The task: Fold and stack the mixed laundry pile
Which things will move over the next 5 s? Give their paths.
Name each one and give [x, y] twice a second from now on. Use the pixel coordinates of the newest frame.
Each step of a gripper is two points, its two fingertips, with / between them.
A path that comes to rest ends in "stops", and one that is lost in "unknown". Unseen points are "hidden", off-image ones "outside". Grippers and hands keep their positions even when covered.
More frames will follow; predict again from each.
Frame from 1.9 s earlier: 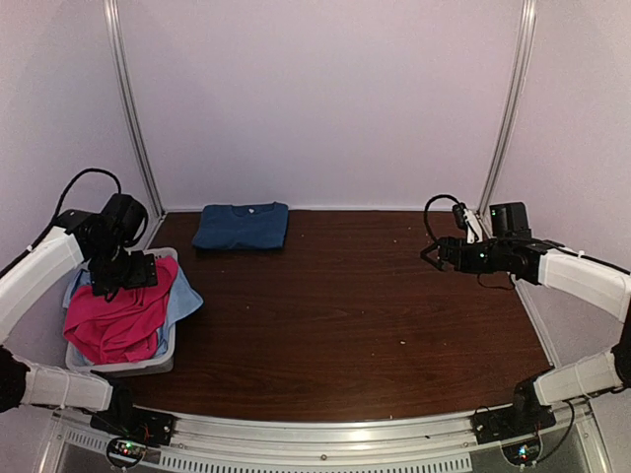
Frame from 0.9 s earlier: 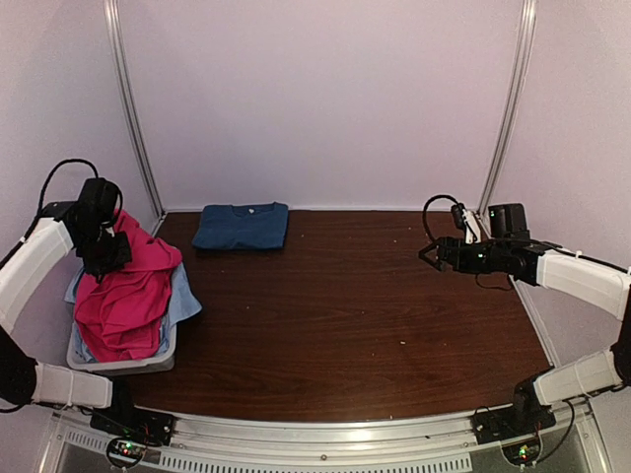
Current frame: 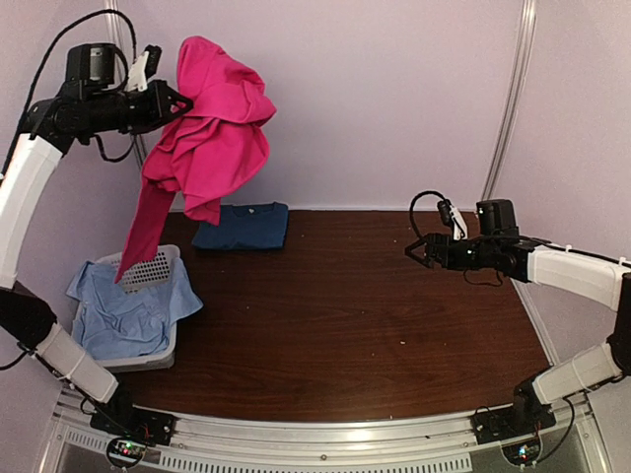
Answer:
pink trousers: [205, 135] [380, 245] [381, 303] [381, 327] [381, 327] [379, 320] [380, 291] [400, 304] [421, 317] [419, 328] [419, 327]
left gripper: [192, 102]/[192, 105] [354, 193]/[352, 197] [323, 268]/[326, 266] [315, 316]/[322, 309] [318, 308]/[321, 307] [289, 266]/[289, 269] [259, 205]/[259, 207] [305, 253]/[309, 251] [351, 301]/[358, 296] [353, 338]/[357, 334] [346, 298]/[352, 294]
right gripper: [404, 251]/[427, 266] [434, 240]/[446, 254] [416, 265]/[436, 280] [379, 289]/[402, 299] [373, 289]/[385, 295] [390, 248]/[393, 252] [439, 206]/[440, 210] [475, 226]/[476, 229] [511, 245]/[512, 248] stops

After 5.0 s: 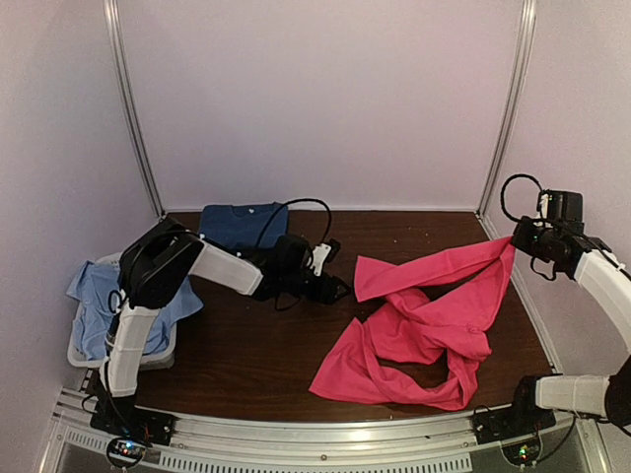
pink trousers: [419, 327] [417, 322] [416, 316] [414, 311] [409, 320] [407, 327] [408, 326] [411, 321] [414, 316] [424, 316] [431, 316]
left gripper: [345, 295]/[352, 291] [334, 272]/[339, 271] [324, 250]/[326, 251] [313, 228]/[313, 231] [354, 211]/[353, 214] [380, 199]/[379, 202] [379, 200]/[379, 201] [364, 210]/[367, 208] [349, 221]/[354, 215] [358, 267]/[363, 260] [384, 265]/[386, 260]
right gripper: [511, 240]/[512, 243] [507, 242]/[508, 245] [503, 244]/[504, 247] [499, 245]/[500, 248] [454, 224]/[468, 243] [411, 215]/[429, 242] [394, 216]/[406, 240] [422, 209]/[429, 224] [449, 201]/[451, 208] [502, 197]/[503, 202] [510, 199]/[511, 204]

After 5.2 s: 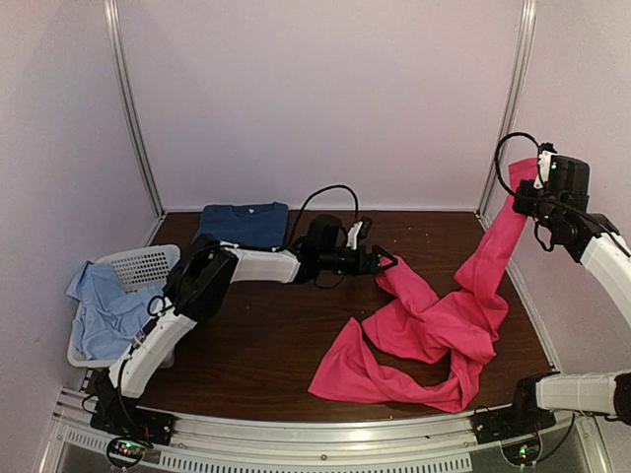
pink trousers: [434, 316] [402, 297] [357, 275] [357, 292] [343, 284] [338, 300] [298, 293] [294, 260] [281, 261] [281, 261] [298, 252]
left gripper: [396, 264]/[397, 260] [348, 228]/[348, 227] [267, 187]/[267, 189] [249, 230]/[250, 228] [257, 175]/[257, 178] [237, 187]/[237, 191] [225, 168]/[225, 172] [250, 90]/[250, 93] [250, 89]/[250, 93] [249, 89]/[249, 93] [254, 93]/[254, 96]
right gripper: [514, 200]/[515, 205] [522, 198]/[523, 203] [535, 200]/[536, 205] [536, 217]/[537, 221] [532, 223]/[533, 227] [500, 238]/[502, 242] [421, 274]/[438, 287] [361, 276]/[382, 297] [297, 304]/[314, 330] [281, 280]/[295, 311] [318, 215]/[325, 237]

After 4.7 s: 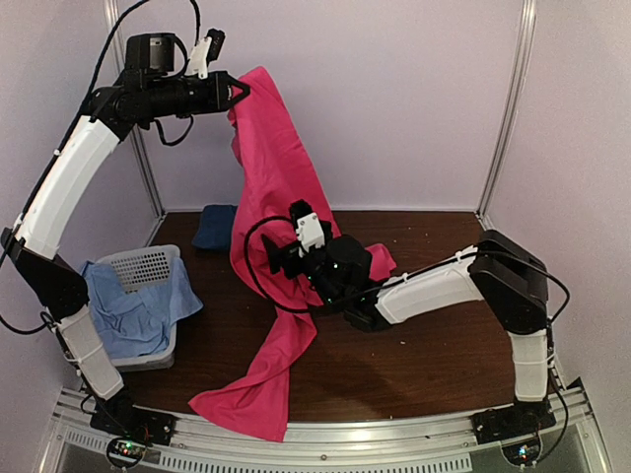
pink trousers: [281, 261] [314, 244] [393, 179] [377, 223] [359, 270] [346, 295] [344, 285] [348, 290] [353, 290] [353, 289] [348, 286]
left gripper: [249, 89]/[249, 93] [257, 96]/[257, 100] [291, 95]/[291, 98] [297, 172]/[301, 173] [302, 251]/[310, 250] [294, 280]/[303, 278] [272, 242]/[281, 238] [287, 274]/[300, 267] [300, 277]/[313, 274] [312, 270]/[323, 267] [321, 252]/[326, 249]
right gripper: [262, 236]/[273, 272] [367, 196]/[371, 205] [433, 147]/[436, 152] [432, 189]/[436, 193] [430, 232]/[435, 236] [425, 240]/[429, 243] [426, 210]/[429, 215] [461, 268]/[467, 279] [456, 238]/[462, 252] [457, 219]/[462, 235] [457, 220]/[463, 236]

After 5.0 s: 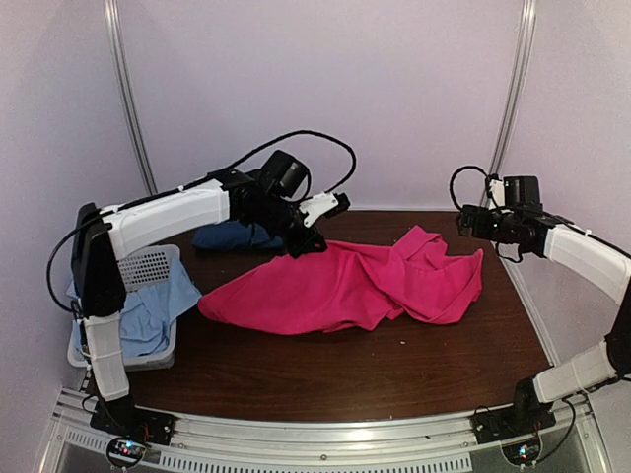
pink trousers: [348, 285] [345, 309] [341, 330] [341, 330] [318, 328] stops
left gripper: [321, 250]/[326, 247] [312, 280]/[320, 275] [304, 284]/[320, 278] [295, 291]/[302, 288] [241, 293]/[247, 291] [237, 289]/[241, 287] stops
right gripper: [457, 220]/[463, 236] [447, 223]/[458, 238] [434, 226]/[447, 239] [410, 245]/[423, 251] [440, 285]/[450, 290] [456, 265]/[466, 270] [457, 278]/[472, 282] [444, 212]/[453, 218] [462, 254]/[478, 260] [467, 281]/[486, 287] [462, 276]/[482, 282]

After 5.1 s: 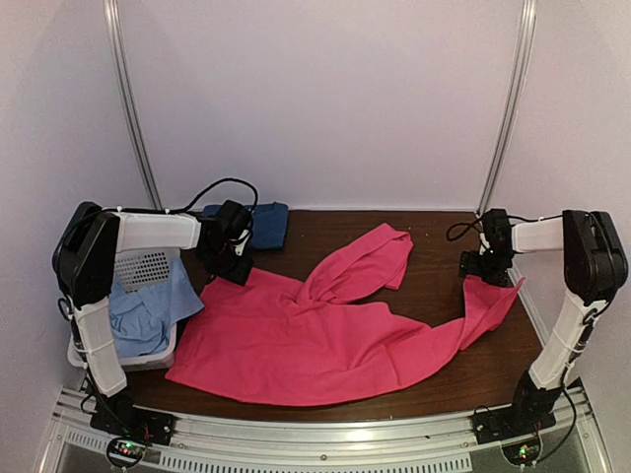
pink trousers: [317, 329] [316, 328] [313, 317] [316, 322] [322, 327] [320, 325] [315, 317] [309, 307] [326, 327] [328, 330] [329, 332]
left gripper: [240, 286]/[245, 284] [240, 287]/[245, 285] [238, 285]/[243, 283] [237, 286]/[242, 284] [250, 277]/[262, 268] [290, 327]/[307, 319] [325, 364]/[343, 360] [320, 325]/[328, 321] [305, 384]/[318, 380] [285, 343]/[303, 337] [272, 315]/[293, 308]
right gripper: [460, 273]/[480, 280] [474, 276]/[480, 278] [477, 198]/[481, 203] [500, 265]/[503, 269] [518, 284]/[520, 288] [516, 259]/[518, 263] [506, 233]/[508, 237] [496, 235]/[500, 241] [513, 273]/[527, 289] [499, 278]/[519, 294] [489, 281]/[514, 298]

